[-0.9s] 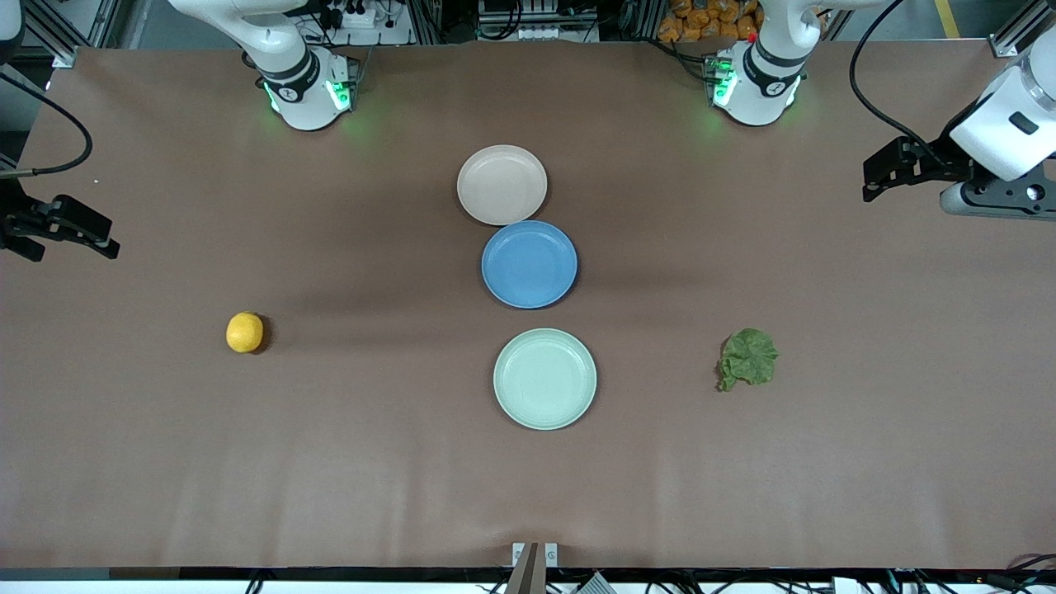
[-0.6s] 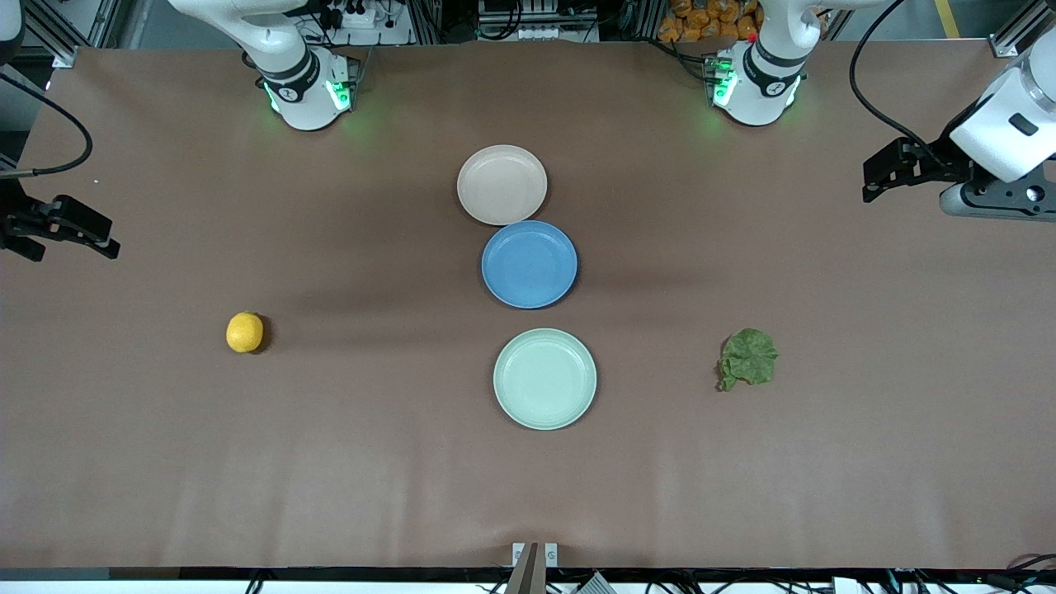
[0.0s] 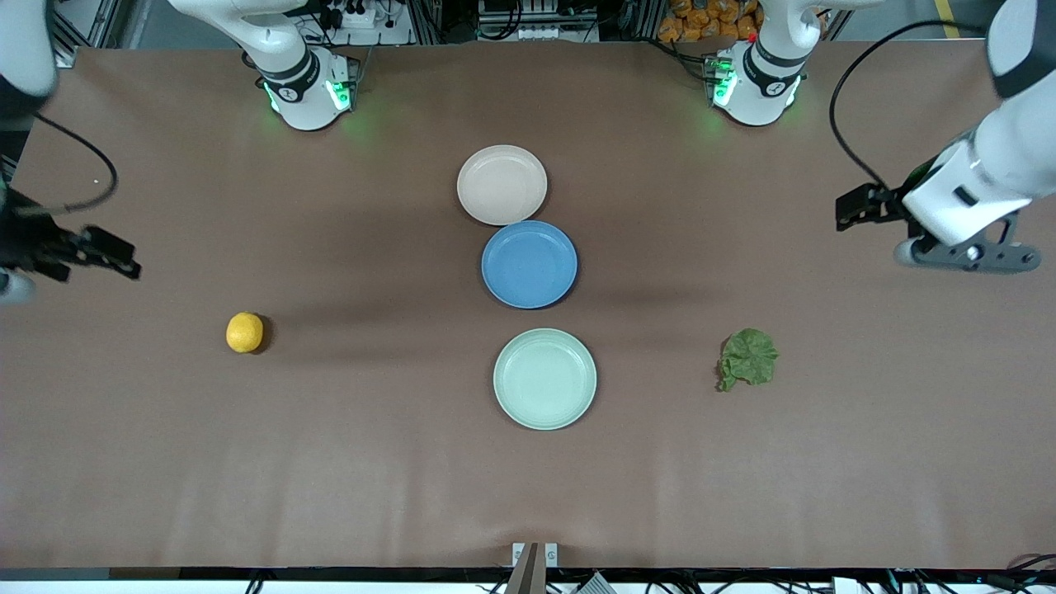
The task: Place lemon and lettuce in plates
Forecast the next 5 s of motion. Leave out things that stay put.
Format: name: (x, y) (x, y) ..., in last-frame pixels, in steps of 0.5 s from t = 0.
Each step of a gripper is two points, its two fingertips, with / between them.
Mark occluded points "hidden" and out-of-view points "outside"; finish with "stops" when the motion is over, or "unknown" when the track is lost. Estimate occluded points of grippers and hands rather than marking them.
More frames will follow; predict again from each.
yellow lemon: (244, 333) (244, 333) (244, 333) (244, 333) (244, 333) (244, 333) (232, 336) (246, 330) (311, 299) (375, 268) (443, 230)
green lettuce leaf: (747, 358) (747, 358) (747, 358) (747, 358) (747, 358) (747, 358) (747, 358) (741, 361) (710, 366) (680, 371) (604, 358)
robot's left gripper: (840, 227)/(905, 232) (817, 269)/(876, 273) (777, 314)/(829, 319) (740, 322)/(788, 331) (732, 336)/(779, 347) (726, 338)/(770, 351) (720, 347)/(763, 360) (720, 349)/(748, 357) (727, 360)/(732, 361) (687, 370)/(688, 370) (613, 351)/(615, 351)
robot's right gripper: (74, 278)/(138, 276) (152, 347)/(206, 344) (190, 354)/(238, 351) (205, 347)/(250, 343) (219, 344)/(259, 340) (226, 345)/(256, 342) (217, 348)/(248, 345) (234, 340)/(266, 334) (286, 313)/(317, 302) (358, 277)/(390, 268) (420, 233)/(450, 223)

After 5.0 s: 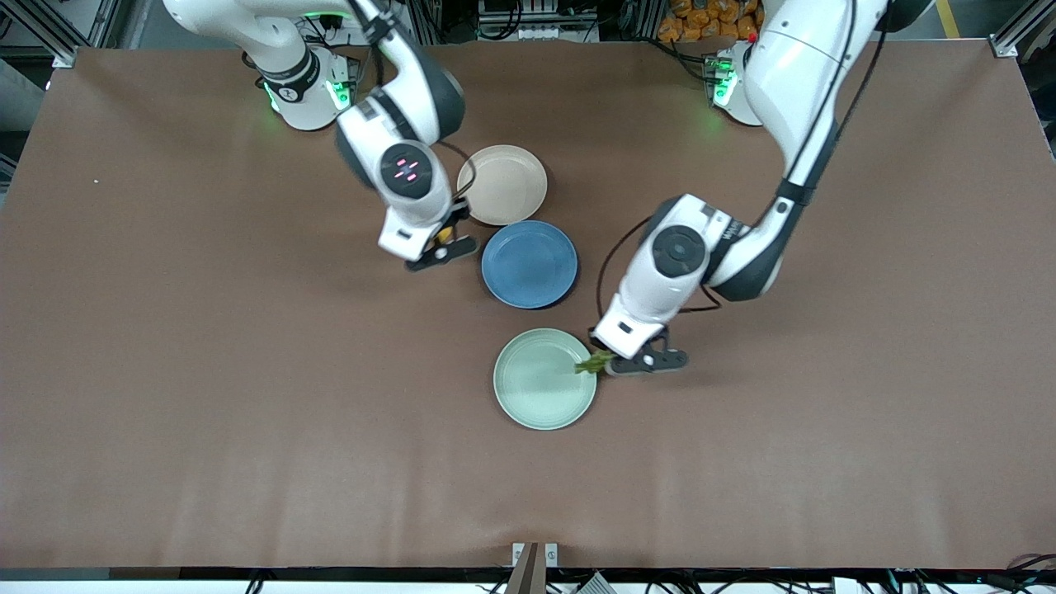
yellow lemon: (444, 229) hidden (495, 155) (494, 167) (491, 190) (495, 202) stops
green lettuce leaf: (602, 358) (554, 371) stops
robot's left gripper: (612, 351)/(613, 351) (554, 340)/(580, 336) (558, 354)/(604, 345) (627, 369)/(674, 364) (690, 361)/(740, 356) (739, 324)/(791, 323) (807, 297)/(865, 296) (838, 273)/(902, 272) (845, 223)/(911, 226) stops
robot's right gripper: (421, 232)/(451, 222) (470, 180)/(498, 170) (485, 159)/(511, 150) (489, 174)/(515, 166) (485, 193)/(524, 183) (463, 218)/(506, 210) (397, 274)/(446, 267) (304, 317)/(355, 319) (204, 341)/(257, 348) (121, 316)/(180, 326) (57, 247)/(123, 259)

